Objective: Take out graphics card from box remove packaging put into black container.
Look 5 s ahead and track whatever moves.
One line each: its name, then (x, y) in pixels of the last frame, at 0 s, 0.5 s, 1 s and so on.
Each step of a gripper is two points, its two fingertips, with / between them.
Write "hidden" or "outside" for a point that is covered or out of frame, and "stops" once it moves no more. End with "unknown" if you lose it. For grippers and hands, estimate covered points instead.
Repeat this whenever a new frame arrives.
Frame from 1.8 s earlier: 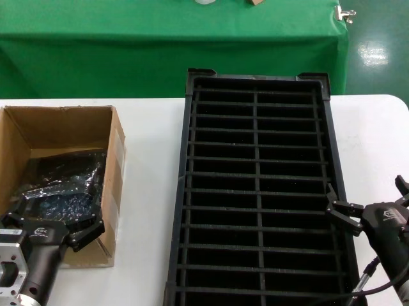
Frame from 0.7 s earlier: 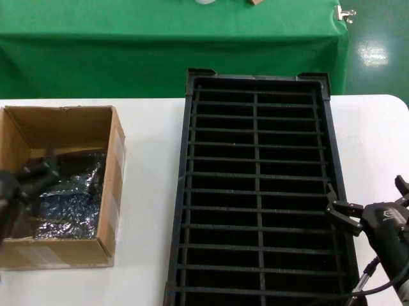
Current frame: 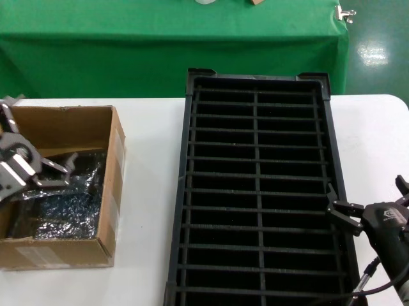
graphics card: (66, 175) (66, 175) (66, 175) (66, 175) (66, 176) (66, 175) (66, 173) (66, 170) (66, 172) (66, 172) (62, 167)
translucent antistatic bag: (62, 175) (62, 175) (62, 175) (62, 175) (62, 176) (62, 175) (62, 173) (62, 170) (62, 172) (62, 172) (59, 167)
robot's left gripper: (21, 100)/(72, 155) (53, 113)/(85, 169) (61, 125)/(86, 181) (73, 143)/(91, 199) (72, 143)/(82, 198) (49, 140)/(62, 193) (42, 134)/(62, 185) (49, 136)/(67, 180) (61, 160)/(69, 186) (65, 172)/(67, 184) (53, 158)/(54, 161)

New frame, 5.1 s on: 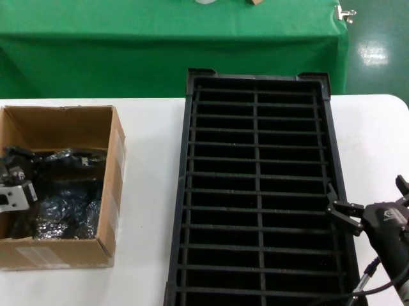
graphics card: (61, 166) (48, 122) (23, 65) (42, 50) (60, 69) (72, 90) (90, 96) (100, 81) (100, 73) (98, 67) (101, 68)
translucent antistatic bag: (58, 166) (47, 120) (24, 63) (43, 49) (57, 68) (65, 85) (76, 92) (83, 78) (83, 72) (82, 68) (85, 68)
robot's left gripper: (50, 153)/(51, 156) (27, 113)/(28, 116) outside (4, 27)/(8, 31) (22, 45)/(26, 48) (39, 65)/(43, 69) (58, 73)/(62, 77) (72, 58)/(74, 62) (74, 51)/(77, 54) (69, 50)/(72, 53) (71, 44)/(74, 47)
robot's right gripper: (328, 187)/(395, 179) (328, 187)/(395, 179) (328, 187)/(395, 179) (327, 180)/(395, 170) (280, 127)/(337, 92) (214, 105)/(255, 61) (159, 94)/(188, 55) (139, 87)/(157, 61) (136, 84)/(141, 76) (136, 83)/(138, 80) (134, 86)/(136, 83)

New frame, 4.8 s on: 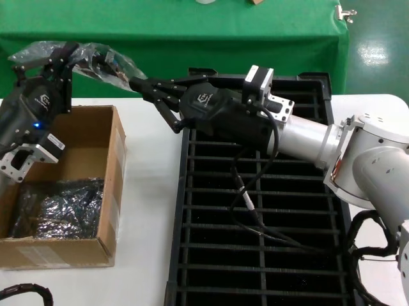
graphics card: (99, 64) (104, 75) (110, 86) (114, 89) (119, 90) (121, 92) (121, 96) (123, 102) (123, 107) (128, 107) (131, 105)
translucent antistatic bag: (82, 64) (90, 73) (99, 82) (103, 86) (107, 88) (112, 92) (118, 97) (120, 96) (120, 92) (122, 96) (126, 101)
robot's left gripper: (71, 45)/(73, 48) (75, 50)/(78, 53) (88, 62)/(91, 65) (88, 57)/(90, 60) (95, 68)/(98, 71) (94, 69)/(97, 72) (102, 82)/(105, 86) (105, 87)/(108, 91) (104, 87)/(107, 91) (109, 87)/(112, 90) (108, 88)/(110, 92)
robot's right gripper: (133, 85)/(135, 82) (137, 85)/(138, 83) (136, 88)/(138, 85) (132, 98)/(139, 88) (132, 104)/(143, 89) (136, 106)/(150, 87) (136, 107)/(153, 85) (136, 103)/(145, 90) (136, 101)/(141, 94) (135, 105)/(141, 96) (134, 112)/(149, 89)

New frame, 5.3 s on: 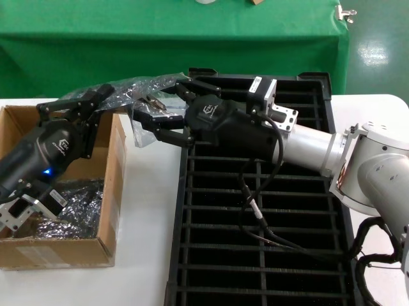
graphics card: (131, 103) (136, 106) (140, 112) (139, 110) stops
robot's right gripper: (135, 111)/(153, 86) (137, 106)/(151, 87) (142, 100)/(147, 92) (145, 98)/(150, 91) (145, 98)/(150, 91) (143, 102)/(151, 90) (143, 100)/(152, 88) (144, 97)/(148, 91) (141, 100)/(148, 90) (141, 104)/(154, 85) (141, 100)/(151, 86)

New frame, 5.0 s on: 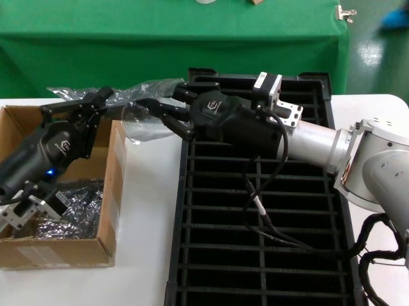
graphics card: (136, 111) (135, 117) (136, 115) (140, 107) (147, 98) (167, 86) (188, 100) (209, 120) (230, 140) (231, 152) (230, 158)
translucent antistatic bag: (128, 107) (128, 109) (128, 108) (128, 101) (132, 97) (142, 97) (127, 92) (106, 84) (84, 76) (79, 78) (78, 78)
robot's left gripper: (106, 92)/(108, 95) (107, 92)/(109, 96) (109, 93)/(111, 96) (114, 94)/(116, 97) (117, 94)/(118, 97) (119, 94)/(120, 96) (115, 92)/(116, 94) (80, 79)/(82, 82) (52, 76)/(56, 79) (44, 78)/(47, 81) (43, 78)/(46, 81)
robot's right gripper: (141, 100)/(151, 86) (143, 97)/(147, 90) (142, 96)/(145, 90) (139, 89)/(143, 83) (148, 76)/(151, 68) (166, 61)/(169, 53) (189, 52)/(193, 43) (210, 85)/(213, 77) (213, 113)/(215, 106) (213, 131)/(215, 125) (205, 149)/(207, 142)

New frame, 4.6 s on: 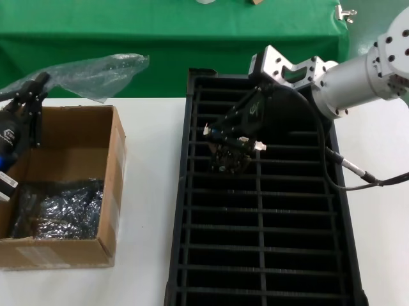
graphics card: (231, 155) (230, 159) (229, 164) (219, 166) stops
translucent antistatic bag: (77, 78) (78, 78) (79, 78) (79, 74) (62, 54) (40, 27) (39, 49) hidden hidden hidden hidden
robot's left gripper: (43, 78)/(46, 81) (43, 79)/(46, 81) (43, 79)/(46, 82) (43, 74)/(47, 77) (25, 60)/(28, 63) (1, 42)/(6, 45) (3, 35)/(13, 41) outside/(35, 34) outside/(46, 42) outside/(53, 52) outside/(54, 54)
robot's right gripper: (212, 136)/(213, 130) (203, 150)/(205, 143) (195, 148)/(197, 138) (189, 138)/(197, 107) (190, 95)/(209, 34) (193, 78)/outside stops

